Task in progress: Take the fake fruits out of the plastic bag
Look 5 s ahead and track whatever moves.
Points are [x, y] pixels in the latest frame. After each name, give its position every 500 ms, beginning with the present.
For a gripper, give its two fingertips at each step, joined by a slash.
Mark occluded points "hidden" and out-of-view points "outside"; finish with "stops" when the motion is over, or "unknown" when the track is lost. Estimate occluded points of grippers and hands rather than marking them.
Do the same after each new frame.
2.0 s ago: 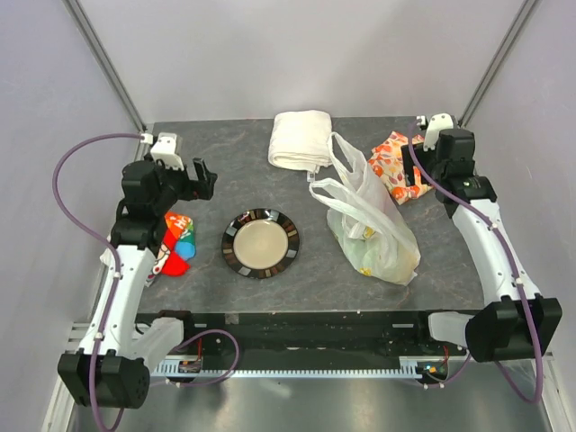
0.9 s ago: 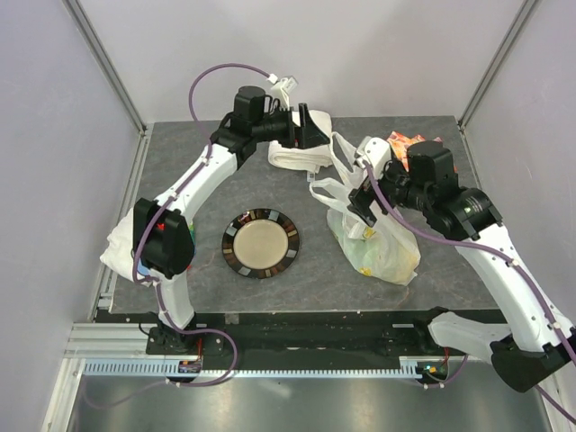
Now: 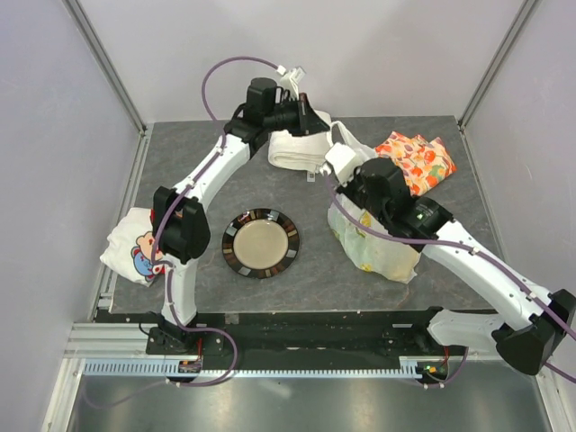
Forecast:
white plastic bag with lemon print: [372, 216] [335, 169] [328, 163] [333, 184] [335, 187] [335, 187] [315, 128] [229, 106] [237, 182] [241, 188] [247, 199]
pink peach: hidden hidden hidden hidden hidden hidden hidden [208, 94] [220, 176] [220, 176] hidden
green pear: hidden hidden hidden hidden hidden hidden hidden [228, 97] [236, 175] [238, 179] [241, 185]
robot's left gripper: [328, 127]/[328, 127] [216, 44]/[216, 44] [185, 40]/[197, 38] [290, 102]/[306, 102] [338, 117]/[355, 123] [347, 117]/[347, 117] [265, 44]/[265, 44] [188, 65]/[188, 65] [216, 183]/[216, 183] [213, 186]/[213, 186] [201, 213]/[201, 213]
robot's right gripper: [352, 178]/[352, 178] [333, 89]/[333, 89] [317, 94]/[317, 94] [365, 153]/[365, 153] [373, 169]/[373, 169] [376, 169]/[376, 169] [347, 79]/[347, 79] [292, 104]/[292, 104] [296, 171]/[312, 157] [264, 143]/[275, 126] [280, 201]/[287, 192]

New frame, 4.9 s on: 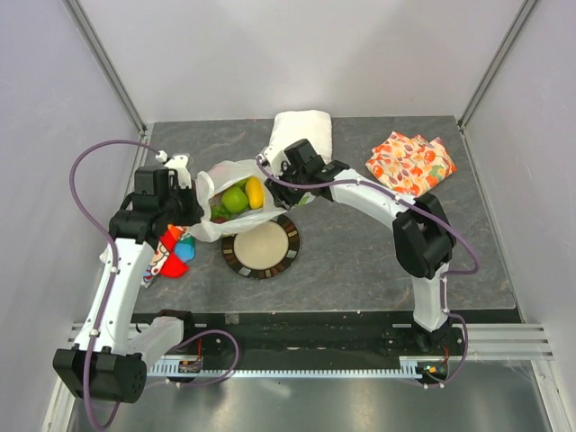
white plastic bag with lemon print: [245, 199] [258, 195] [274, 176] [268, 185] [270, 186] [276, 185] [273, 185] [269, 180] [271, 169] [272, 164] [271, 170]
pink peach: hidden hidden hidden [267, 173] hidden hidden [273, 166] [268, 185] [259, 221] [254, 244] [256, 239]
green apple: [235, 200] [246, 207] hidden [265, 195] [265, 196] [265, 195] [266, 194] hidden hidden hidden hidden
green pear: [241, 185] hidden [284, 168] hidden hidden [281, 178] [280, 178] [281, 176] [282, 174] [283, 172] hidden
yellow mango: [255, 193] [264, 196] hidden [287, 195] [286, 196] [287, 195] [288, 193] [288, 191] [289, 189] [289, 187] hidden
green grapes: [220, 212] hidden hidden [245, 193] [248, 198] [249, 197] [248, 196] hidden hidden hidden hidden
dark red fruit: [220, 221] hidden hidden [234, 205] [237, 207] hidden [237, 206] hidden hidden hidden hidden
robot's left gripper: [202, 211]/[202, 211] [207, 204]/[207, 204] [219, 145]/[219, 145] [195, 181]/[218, 192] [216, 165]/[240, 176] [224, 180]/[246, 195] [244, 175]/[257, 182] [245, 165]/[245, 165] [238, 129]/[238, 129] stops
robot's right gripper: [277, 204]/[284, 194] [325, 192]/[334, 184] [326, 186]/[342, 169] [280, 203]/[291, 184] [271, 187]/[288, 167] [266, 178]/[282, 163] [272, 178]/[284, 166] [279, 179]/[291, 162] [262, 240]/[264, 220] [250, 248]/[254, 230] [240, 247]/[246, 226]

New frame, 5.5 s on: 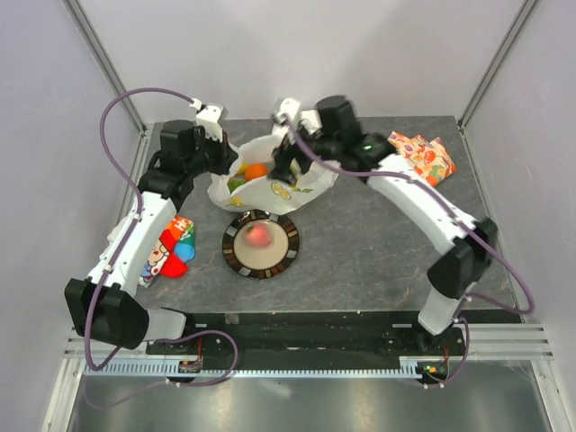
white plastic bag with lemon print: [270, 176] [267, 190] [264, 195] [261, 194] [262, 190] [264, 184] [266, 182] [266, 181] [265, 177] [264, 173] [263, 166]
green apple: hidden [266, 193] [266, 193] [265, 193] [265, 192] [265, 192] [266, 190] [265, 192] [258, 201] [251, 211] [247, 230]
green grapes: [237, 184] [245, 194] [247, 197] [247, 195] [247, 194] [246, 193] [246, 193] [246, 193] [243, 191] [240, 188] [234, 186]
dark red fruit: hidden [237, 207] [236, 207] [235, 207] [233, 206] [231, 204] [230, 203] [231, 203] [230, 199] [229, 195] [229, 191]
robot's left gripper: [238, 154]/[238, 154] [234, 194]/[234, 194] [229, 195]/[229, 195] [229, 194]/[229, 194] [230, 192]/[230, 192] [232, 182]/[232, 182] [234, 178]/[234, 178] [235, 178]/[235, 178] [237, 180]/[237, 180] [238, 175]/[238, 175] [236, 156]/[236, 156]
robot's right gripper: [266, 178]/[277, 154] [289, 208]/[294, 199] [270, 187]/[282, 170] [261, 197]/[279, 179] [263, 191]/[271, 183] [267, 163]/[273, 155] [249, 204]/[267, 186] [254, 197]/[275, 186] [263, 194]/[272, 189] [263, 169]/[276, 157] [253, 245]/[257, 224]

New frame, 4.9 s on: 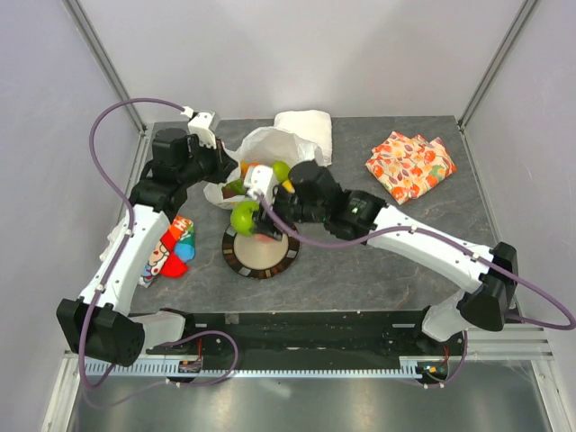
white plastic bag with lemon print: [263, 169] [266, 166] [270, 166] [272, 171] [270, 180] [267, 188] [261, 188] [259, 185] stops
green apple: [246, 218] hidden hidden hidden hidden [243, 238] stops
green grapes: [238, 186] [235, 188] [235, 190] [238, 193] [243, 196] stops
dark red fruit: [229, 193] hidden hidden hidden hidden [235, 209] stops
robot's left gripper: [237, 163]/[237, 163] [234, 150]/[234, 150] [233, 150]/[233, 150] [236, 152]/[236, 152] [234, 179]/[234, 179] [228, 198]/[228, 198] [232, 197]/[232, 197] [232, 194]/[232, 194] [227, 191]/[227, 191] stops
robot's right gripper: [253, 226]/[259, 206] [242, 253]/[245, 235] [240, 246]/[244, 229] [234, 246]/[240, 218] [262, 161]/[267, 153] [283, 199]/[289, 188] [265, 182]/[279, 162] [266, 180]/[281, 162] [244, 178]/[263, 160] [246, 184]/[264, 170] [254, 172]/[258, 169]

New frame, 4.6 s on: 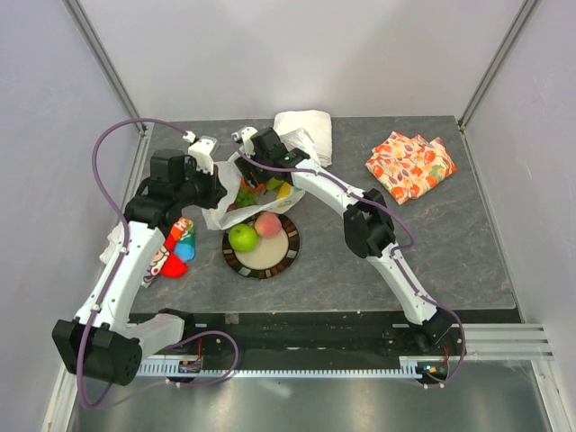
white plastic bag with lemon print: [257, 184] [259, 183] [261, 182] [262, 181] [262, 181] [261, 184] [258, 184] [257, 184] [257, 183] [260, 177] [261, 171]
orange: [253, 182] [255, 180] [256, 181] [255, 179] [253, 178] [253, 178] [253, 180] [254, 181] [254, 182] [262, 164] [272, 221]
dark red fruit: [233, 209] [233, 208] [234, 207] [234, 205] [232, 204] hidden hidden hidden hidden [229, 201] [227, 198]
robot's left gripper: [226, 191]/[226, 191] [227, 188]/[227, 188] [230, 182]/[230, 182] [232, 187]/[232, 187] [232, 188]/[232, 188] [233, 193]/[233, 193] [234, 195]/[234, 195] [234, 195]/[234, 195] [233, 195]/[233, 195] [233, 181]/[233, 181] [234, 168]/[234, 168]
robot's right gripper: [248, 183]/[261, 172] [257, 171]/[262, 166] [252, 186]/[269, 174] [246, 186]/[265, 177] [253, 183]/[256, 181] [273, 177]/[273, 177] [249, 180]/[269, 166] [245, 188]/[266, 176] [248, 180]/[258, 173] [259, 165]/[271, 156] [276, 223]/[282, 205]

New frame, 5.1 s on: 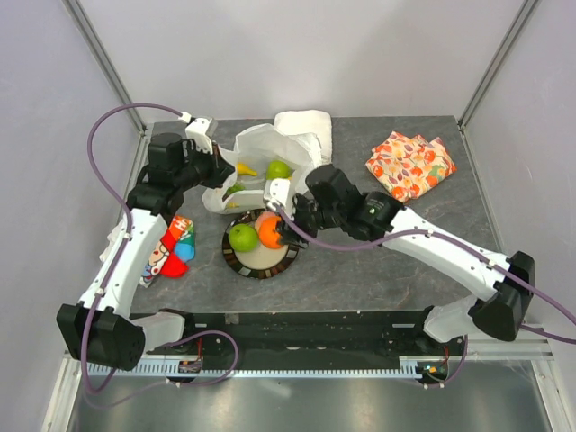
white plastic bag with lemon print: [261, 170] [264, 169] [267, 169] [268, 176] [268, 188] [267, 192] [266, 195] [266, 196] [266, 196] [270, 192] [273, 189]
orange: [274, 232] [278, 244] [276, 245] [269, 247] [261, 255] stops
green pear: [278, 172] [277, 173] [277, 173] [276, 175] [273, 179] hidden hidden hidden hidden [286, 184] [287, 184]
yellow mango: hidden [283, 189] [283, 188] [282, 189] [279, 191] [278, 193] [276, 195] [277, 196] [278, 196] [286, 197] [291, 198]
green grapes: [236, 190] [236, 190] [236, 190] [238, 193] [241, 196] [243, 197] [245, 199] [245, 199] [246, 199] [250, 196] [252, 194]
yellow banana: [244, 169] [243, 170] [243, 170] [245, 171] [249, 173] hidden hidden hidden hidden [262, 175] [261, 174]
robot's left gripper: [234, 168]/[234, 168] [228, 165]/[228, 165] [229, 173]/[229, 173] [232, 176]/[232, 176] [229, 195]/[229, 195] [230, 208]/[230, 208] [229, 202]/[229, 202] [231, 200]/[231, 200] [231, 199]/[231, 199] [232, 193]/[232, 193] [235, 179]/[235, 179]
robot's right gripper: [280, 238]/[284, 220] [283, 254]/[286, 238] [283, 248]/[290, 227] [272, 195]/[281, 174] [293, 204]/[297, 196] [287, 181]/[293, 171] [275, 191]/[283, 180] [273, 197]/[289, 178] [275, 197]/[289, 182] [286, 200]/[297, 187] [297, 188]/[302, 174]

